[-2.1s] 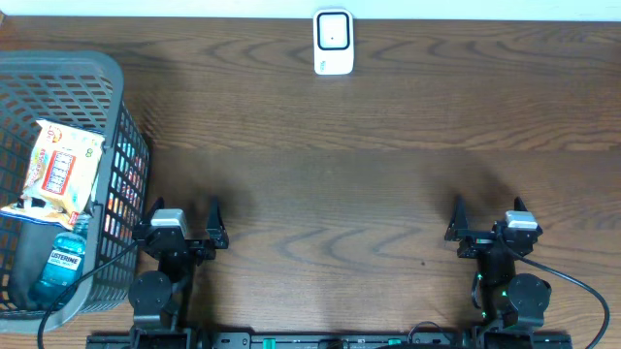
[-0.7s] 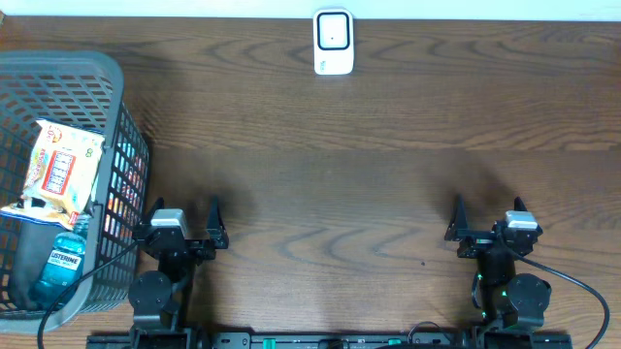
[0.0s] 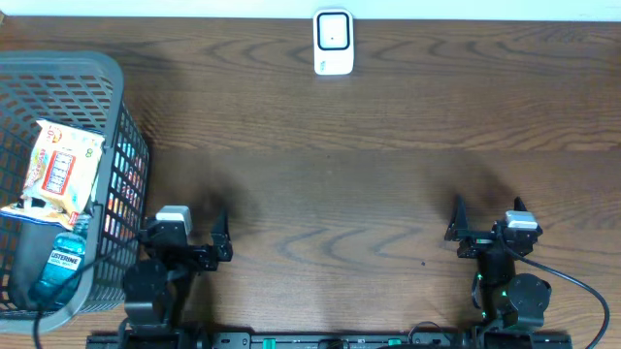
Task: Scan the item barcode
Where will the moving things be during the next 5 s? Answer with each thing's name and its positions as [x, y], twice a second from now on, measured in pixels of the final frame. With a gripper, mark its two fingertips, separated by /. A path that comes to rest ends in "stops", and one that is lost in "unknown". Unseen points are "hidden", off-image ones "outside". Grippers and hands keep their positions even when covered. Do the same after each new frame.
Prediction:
robot's left gripper: [175, 208]/[224, 211] [171, 207]/[222, 209] [168, 212]/[219, 210] [150, 159]/[202, 150] [152, 132]/[204, 121] [150, 128]/[203, 117] [39, 113]/[92, 69] [24, 212]/[33, 154] [68, 224]/[81, 176] [91, 239]/[106, 196] [106, 245]/[120, 203]

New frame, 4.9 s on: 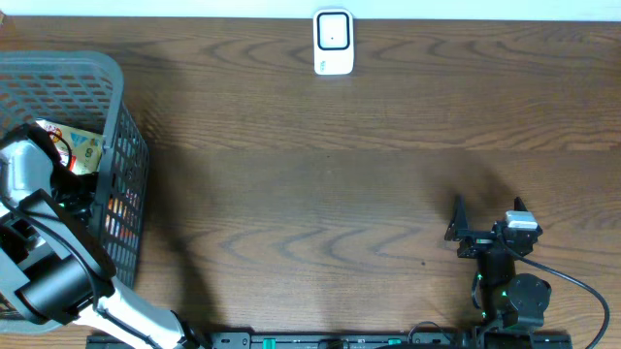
small orange tissue pack: [115, 207] hidden hidden hidden [169, 95] hidden hidden [357, 190] stops
robot's left gripper: [104, 243]/[118, 201] [111, 241]/[121, 213] [72, 209]/[80, 175] [77, 158]/[86, 120] [244, 134]/[271, 114] [327, 167]/[356, 160] [337, 190]/[380, 188] [316, 150]/[364, 148] [88, 129]/[135, 82] [49, 199]/[66, 143] [85, 196]/[102, 151]

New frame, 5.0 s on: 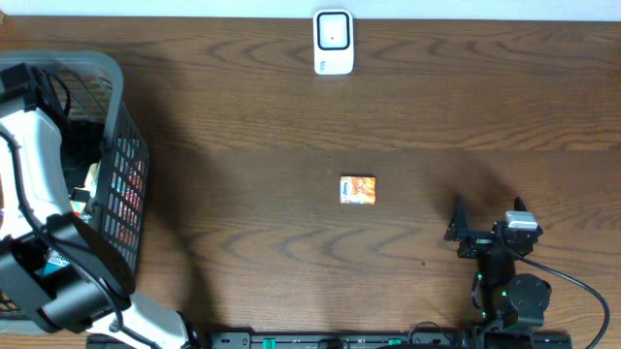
small orange tissue pack: [357, 190] [357, 190] [357, 190] [357, 190] [357, 190] [357, 190] [357, 190] [357, 190] [357, 190] [366, 197] [368, 197]
teal wipes packet: [120, 161] [120, 161] [120, 161] [108, 155] [64, 126] [59, 104] [197, 94] [300, 130] [335, 144] [357, 160] [355, 162]
robot's left gripper: [85, 196]/[102, 151] [103, 197]/[118, 154] [112, 204]/[122, 162] [114, 183]/[114, 181] [60, 155]/[61, 153] [44, 142]/[45, 139] [198, 117]/[200, 116] [284, 152]/[286, 151] [319, 160]/[321, 159] [340, 181]/[358, 173] [322, 148]/[354, 134]

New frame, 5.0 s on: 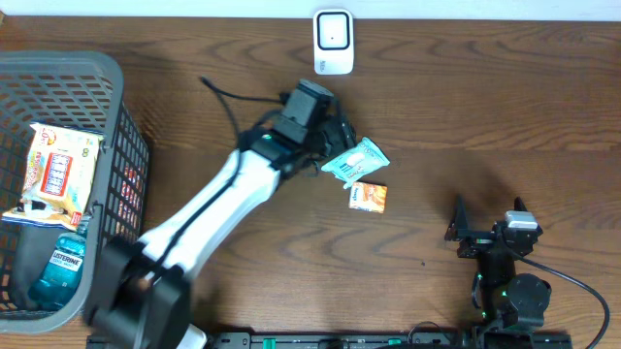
red candy bar: [126, 204] [126, 204] [126, 204] [126, 204] [126, 205] [124, 208] hidden hidden [111, 189] stops
robot's left gripper: [322, 148]/[354, 134] [187, 103]/[235, 80] [65, 178]/[94, 127] [95, 206]/[102, 156] [119, 223]/[111, 179] [123, 217]/[108, 177] [126, 217]/[115, 181] [90, 203]/[97, 168] [77, 202]/[98, 165] [83, 187]/[114, 156] [92, 187]/[125, 159]

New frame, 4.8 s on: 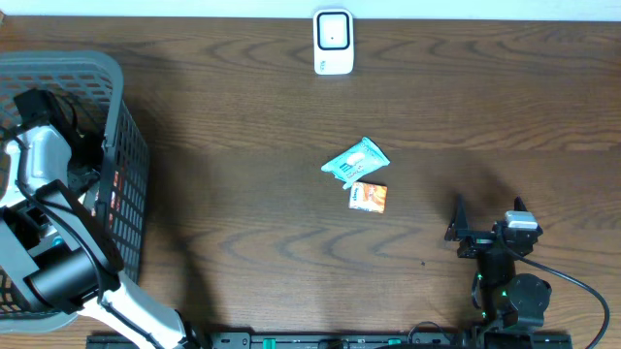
red candy bar: [111, 189] [111, 189] [111, 191] [111, 192] [111, 192] [109, 192] [94, 158] [69, 101] [181, 113] [300, 142] [305, 164]
robot's left gripper: [89, 185]/[122, 156] [89, 181]/[122, 153] [62, 171]/[105, 145] [79, 189]/[124, 174] [92, 187]/[133, 174] [111, 178]/[113, 177] [50, 124]/[51, 123] outside [241, 70]/[242, 70] [315, 129]/[317, 128] [322, 156]/[344, 156]

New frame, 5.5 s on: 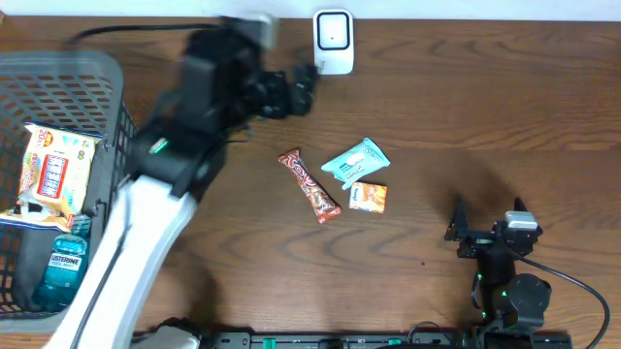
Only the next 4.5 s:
blue Listerine bottle: [63, 266] hidden hidden [63, 266] [63, 266] [63, 266] [61, 265] [58, 262] [46, 226] [17, 171]
robot's left gripper: [264, 65]/[316, 70] [27, 138]/[82, 91] [15, 218]/[27, 154] [44, 245]/[6, 202] [78, 255]/[40, 228] [89, 258]/[55, 236] [100, 265]/[66, 245] [90, 261]/[69, 245] [79, 221]/[59, 198] [34, 157]/[2, 126]

